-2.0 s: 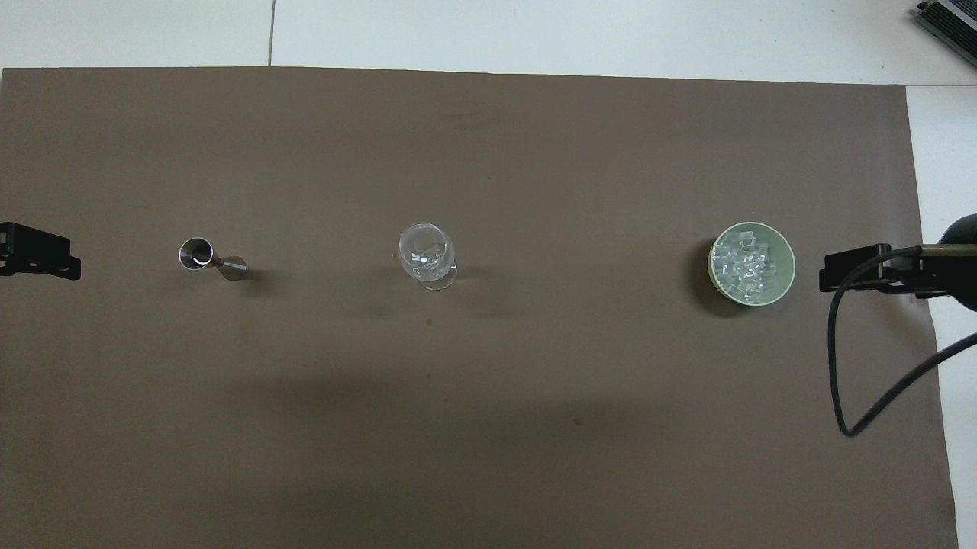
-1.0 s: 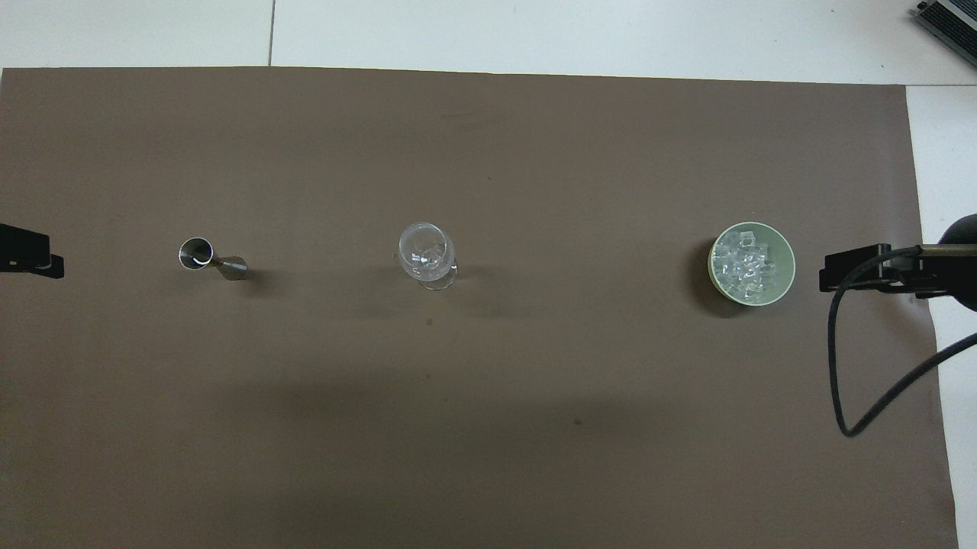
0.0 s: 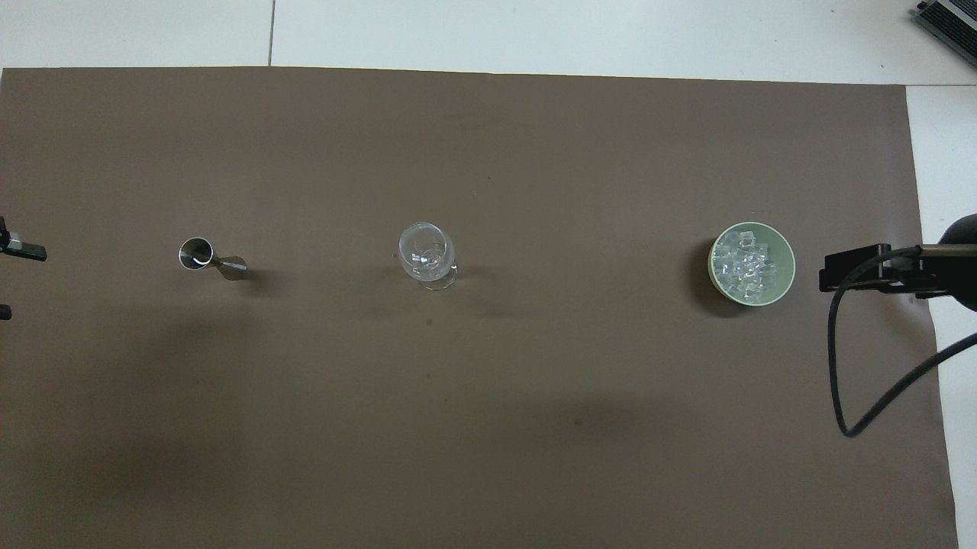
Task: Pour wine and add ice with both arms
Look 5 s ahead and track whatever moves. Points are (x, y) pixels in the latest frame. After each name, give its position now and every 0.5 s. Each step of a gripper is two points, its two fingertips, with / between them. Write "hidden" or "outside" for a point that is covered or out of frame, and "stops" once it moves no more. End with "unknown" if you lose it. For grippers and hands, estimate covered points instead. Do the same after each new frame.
robot's left gripper: (41, 255)/(9, 308) (66, 257)/(40, 316) (72, 254)/(50, 316) (79, 251)/(67, 316) (99, 248)/(94, 310) (141, 240)/(139, 298) (167, 233)/(166, 289) (185, 230)/(186, 284) (199, 228)/(199, 281) (209, 226)/(210, 279) (217, 229)/(217, 279)

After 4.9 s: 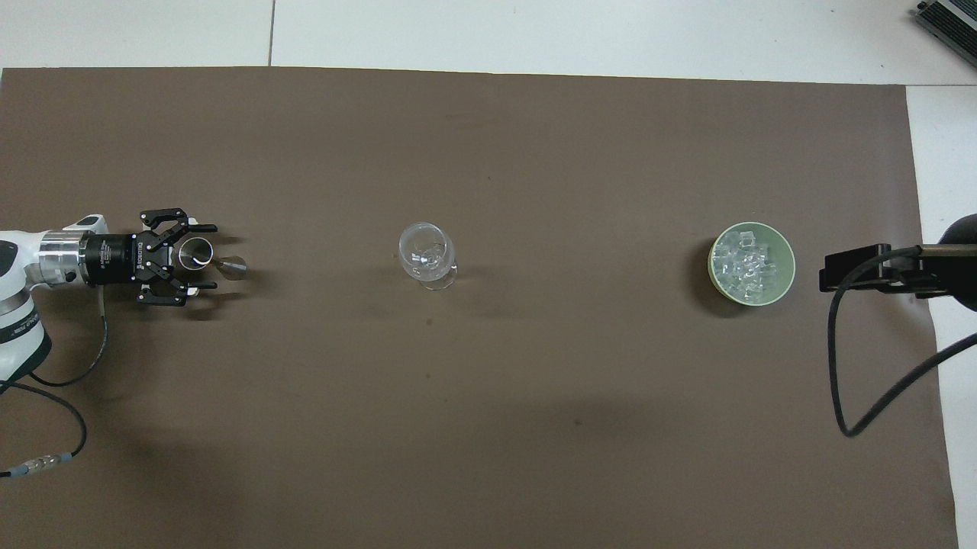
steel jigger: (212, 259) (212, 259) (212, 259) (212, 259) (212, 259) (212, 259) (212, 258) (212, 256) (205, 239) (205, 224) (218, 213)
robot's left gripper: (216, 228)/(216, 280) (220, 231)/(220, 275) (221, 233)/(221, 276) (221, 234)/(221, 276) (221, 237)/(221, 273) (221, 240)/(222, 270) (222, 245)/(223, 266) (223, 250)/(223, 262) (216, 235)/(216, 248) (215, 218)/(215, 231) (228, 209)/(227, 222)

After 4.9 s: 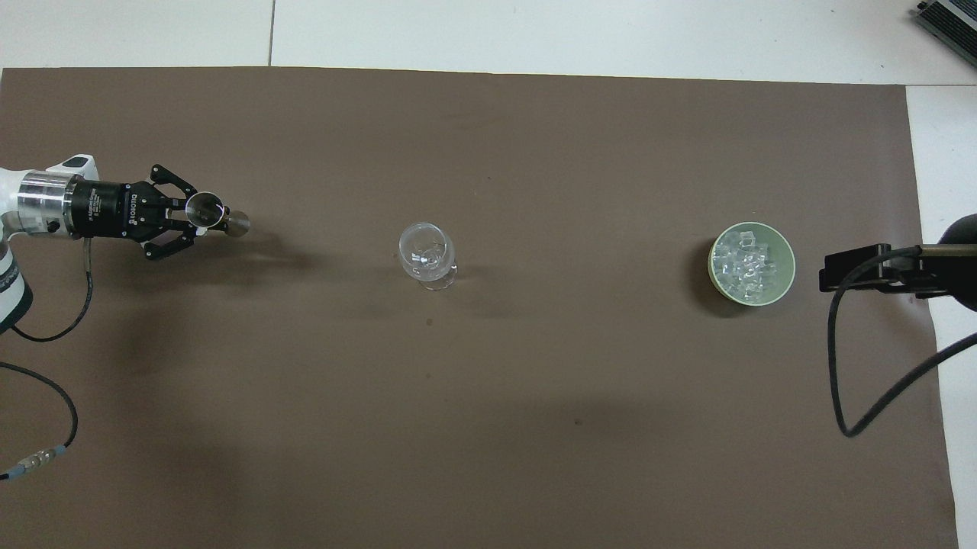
steel jigger: (217, 215) (228, 199) (248, 185) (277, 195) (300, 206) (330, 207) (353, 210) (376, 217) (380, 217) stops
robot's left gripper: (227, 211)/(226, 224) (235, 198)/(234, 212) (252, 180)/(251, 194) (277, 190)/(277, 205) (295, 200)/(296, 215) (327, 199)/(329, 214) (343, 199)/(345, 214) (366, 207)/(368, 221) stops

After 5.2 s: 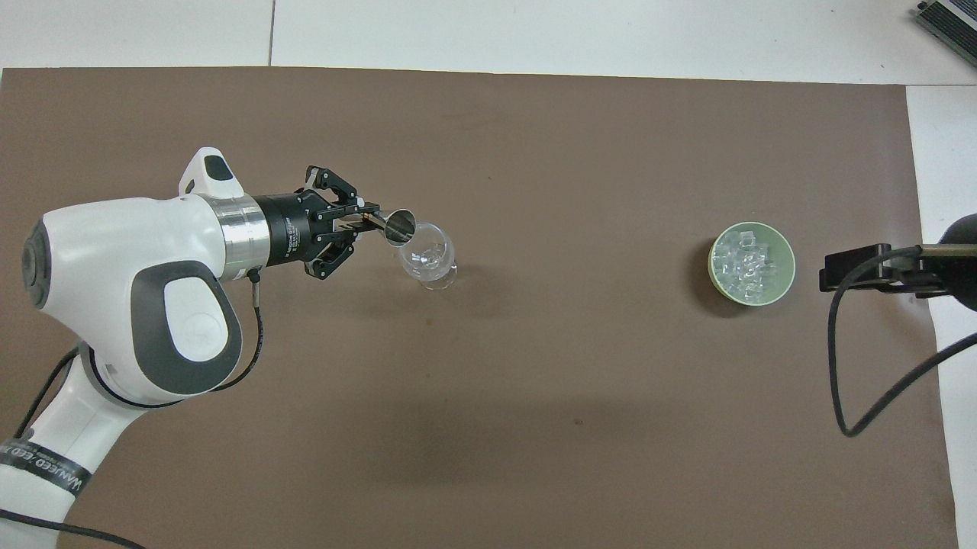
steel jigger: (385, 223) (385, 223) (386, 221) (390, 219) (392, 216) (389, 212) (394, 210) (392, 209) (392, 205) (392, 200) (391, 197)
robot's left gripper: (370, 204)/(370, 219) (369, 204)/(367, 218) (371, 200)/(369, 215) (375, 197)/(373, 211) (378, 195)/(375, 209) (374, 190)/(371, 204) (384, 190)/(379, 203) (383, 190)/(377, 202) (383, 188)/(376, 199) (388, 186)/(381, 196) (389, 183)/(380, 192)

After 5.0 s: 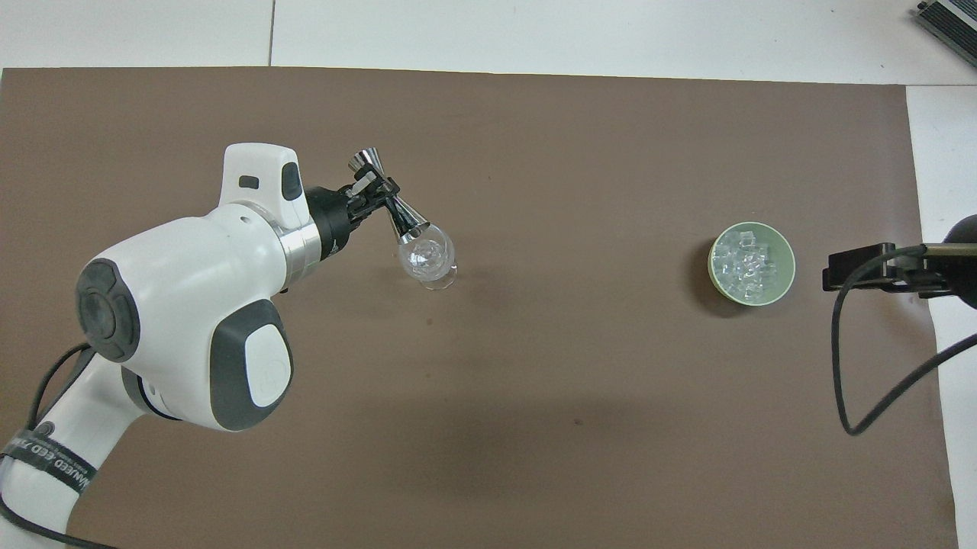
steel jigger: (391, 197) (397, 195) (394, 192) (386, 192) (343, 202) (274, 218) (197, 251) (160, 275) (146, 297) (150, 293) (164, 288)
robot's left gripper: (389, 182)/(380, 192) (396, 182)/(387, 191) (393, 180)/(383, 188) (389, 183)/(379, 191) (349, 178)/(341, 188) (273, 196)/(269, 209) (186, 237)/(186, 252) (160, 259)/(162, 275) (153, 284)/(155, 299) (162, 288)/(163, 302) (178, 281)/(179, 294)
robot's right gripper: (921, 286)/(831, 279) (927, 291)/(836, 284) (932, 283)/(842, 274) (923, 268)/(837, 261) (897, 250)/(818, 252) (868, 241)/(798, 250) (822, 230)/(760, 243) (791, 236)/(736, 250) (774, 245)/(724, 260) (773, 256)/(726, 271) (767, 257)/(736, 267)

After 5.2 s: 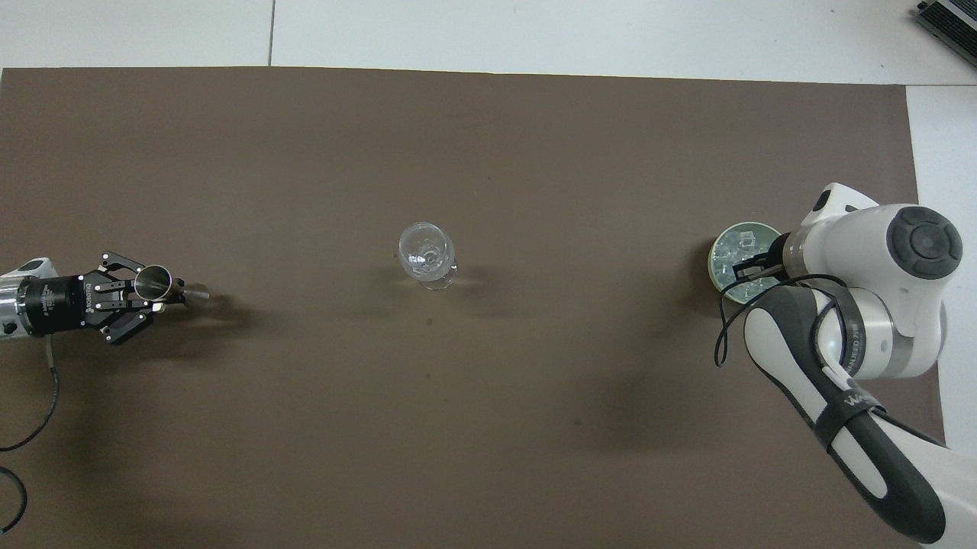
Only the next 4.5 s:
robot's left gripper: (182, 281)/(183, 294) (188, 280)/(189, 292) (191, 279)/(192, 291) (195, 279)/(195, 291) (196, 278)/(197, 290) (196, 278)/(197, 290) (196, 276)/(197, 288) (196, 274)/(198, 289) (187, 259)/(191, 302) (168, 252)/(172, 305)
robot's right gripper: (760, 260)/(742, 265) (762, 256)/(749, 260) (761, 226)/(746, 229) (711, 207)/(696, 210) (605, 215)/(590, 216) (522, 230)/(506, 229) (458, 228)/(444, 223) (431, 244)/(417, 239) (434, 246)/(416, 239) (448, 246)/(409, 232)

